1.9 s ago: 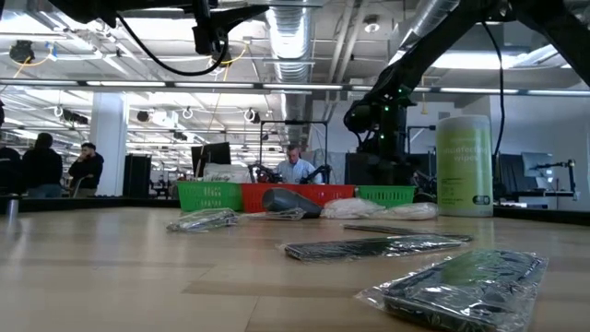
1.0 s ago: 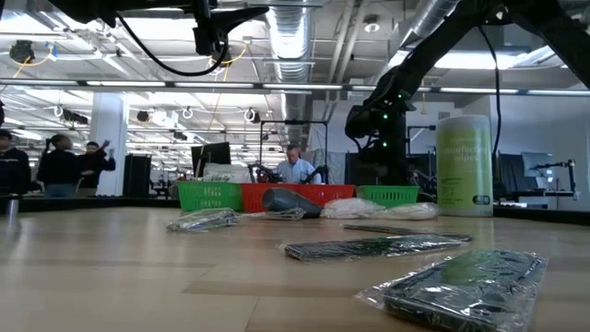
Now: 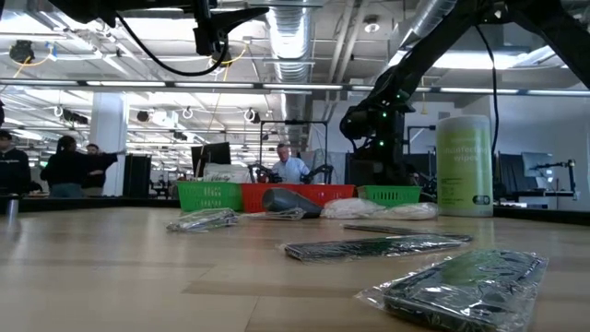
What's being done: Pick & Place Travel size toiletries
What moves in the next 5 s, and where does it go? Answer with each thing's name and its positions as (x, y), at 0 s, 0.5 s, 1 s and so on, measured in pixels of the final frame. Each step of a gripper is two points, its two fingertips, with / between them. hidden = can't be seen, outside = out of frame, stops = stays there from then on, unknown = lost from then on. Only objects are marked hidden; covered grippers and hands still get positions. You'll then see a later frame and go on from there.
thin gray comb in plastic wrap: (407, 232) (407, 232) (407, 232) (407, 232) (407, 232) (407, 232) (408, 232) (410, 232) (398, 231) (341, 227) (330, 226)
robot's left gripper: (270, 6)/outside (270, 6)/outside outside (263, 17)/outside (232, 89)/(230, 48) (211, 86)/(205, 54) (317, 115)/(318, 114) (359, 197)/(359, 197) (359, 234)/(359, 234) (309, 220)/(309, 220) (298, 179)/(298, 179)
robot's right gripper: (384, 208)/(384, 208) (380, 180)/(380, 180) (349, 84)/(349, 84) (358, 2)/(358, 2) (370, 26)/(370, 26) (370, 52)/(370, 52) (452, 120)/(452, 120) (502, 133)/(502, 133) (500, 134)/(500, 134) (482, 132)/(482, 132) (396, 111)/(396, 111)

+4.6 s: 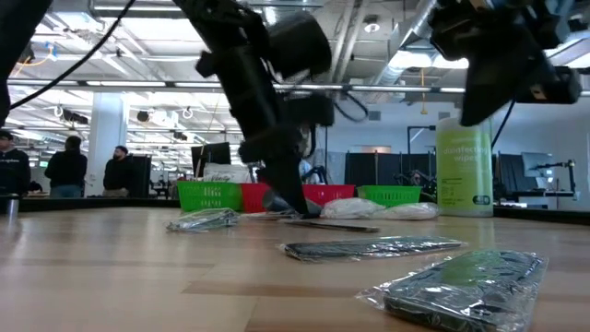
thin gray comb in plastic wrap: (330, 226) (330, 226) (336, 227) (316, 226) (314, 226) (314, 226) (314, 222) (313, 220) (312, 219) (315, 169) (350, 127)
robot's left gripper: (307, 212)/(307, 212) (291, 189)/(291, 189) (294, 222)/(294, 222) (267, 216)/(268, 216) (282, 193)/(282, 193) (285, 202)/(285, 202) (257, 226)/(257, 226) (253, 230)/(253, 230) (255, 229)/(255, 229) (265, 196)/(265, 196) (252, 89)/(253, 89)
robot's right gripper: (466, 128)/(466, 128) (378, 109)/(378, 109) (381, 146)/(381, 146) (387, 157)/(387, 157) (383, 153)/(383, 153) (366, 156)/(368, 162) (360, 156)/(368, 172) (349, 219)/(359, 232) (340, 233)/(348, 248) (348, 193)/(349, 194) (366, 107)/(366, 107)

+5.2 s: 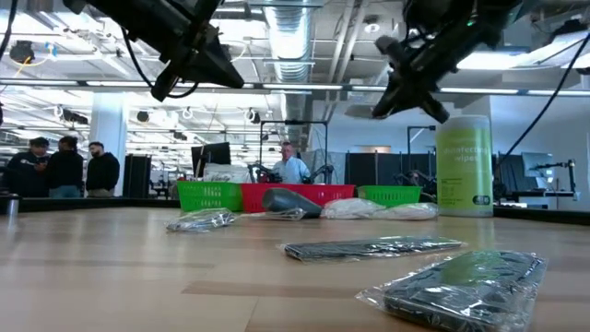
thin gray comb in plastic wrap: (367, 112) (332, 157) (315, 176) hidden hidden hidden hidden hidden hidden hidden hidden
robot's left gripper: (244, 85)/(244, 85) (245, 86)/(245, 86) (244, 83)/(244, 83) (244, 84)/(244, 84) (245, 82)/(245, 81) (246, 81)/(246, 81) (247, 80)/(247, 80) (245, 75)/(245, 74) (227, 115)/(227, 115) (216, 175)/(217, 174) (200, 199)/(230, 192)
robot's right gripper: (373, 115)/(373, 115) (340, 154)/(340, 154) (326, 173)/(327, 173) (333, 185)/(334, 185) (328, 188)/(331, 188) (311, 147)/(326, 151) (312, 85)/(325, 94) (334, 53)/(339, 63) (354, 50)/(359, 62) outside outside

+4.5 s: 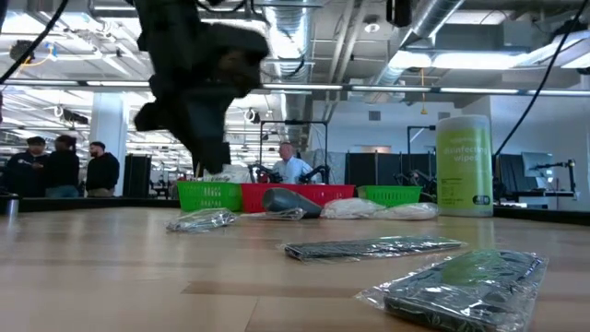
small clear toiletry packet: (202, 220) (202, 220) (195, 219) (203, 218) (247, 108) hidden hidden hidden hidden hidden hidden
robot's left gripper: (216, 175)/(217, 174) (200, 199)/(230, 192) (185, 227)/(201, 228) (201, 226)/(205, 226) (262, 112)/(266, 109) (296, 3)/outside outside outside stops

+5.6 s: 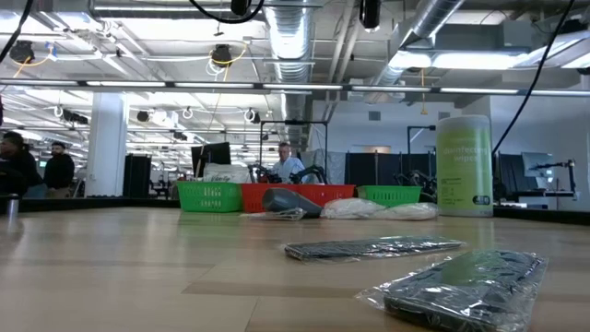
robot's right gripper: outside outside (352, 77)/(355, 81) (357, 142)/(361, 145) (373, 181)/(377, 181) (378, 191)/(383, 191) (374, 192)/(390, 191) (346, 156)/(361, 156) (317, 105)/(320, 106) (312, 85)/(312, 85) (319, 51)/(319, 51)

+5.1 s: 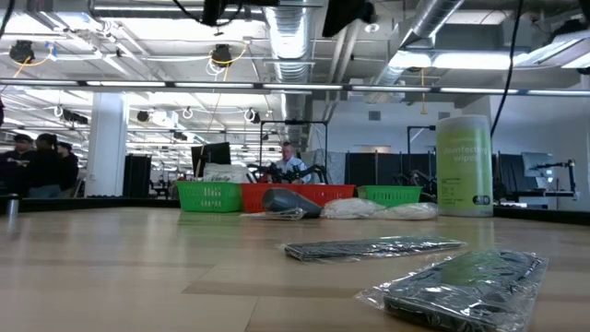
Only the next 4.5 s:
black comb in plastic wrap: (373, 247) (373, 247) (370, 247) (353, 244) (355, 244) (356, 244) (377, 243) (388, 243) stops
robot's left gripper: (280, 2)/outside (327, 61)/(327, 61) (381, 163)/(381, 163) (283, 228)/(283, 228) (308, 162)/(308, 162) (297, 218)/(297, 218) (300, 264)/(300, 264) (336, 221)/(336, 221) (333, 228)/(333, 228) (342, 224)/(342, 224)
robot's right gripper: (325, 39)/(325, 39) (389, 12)/(389, 12) (414, 14)/(414, 14) (401, 5)/(401, 5) (408, 57)/(408, 57) (408, 84)/(408, 84) (426, 128)/(426, 128) (391, 120)/(391, 120) (456, 157)/(456, 157) (455, 157)/(455, 157)

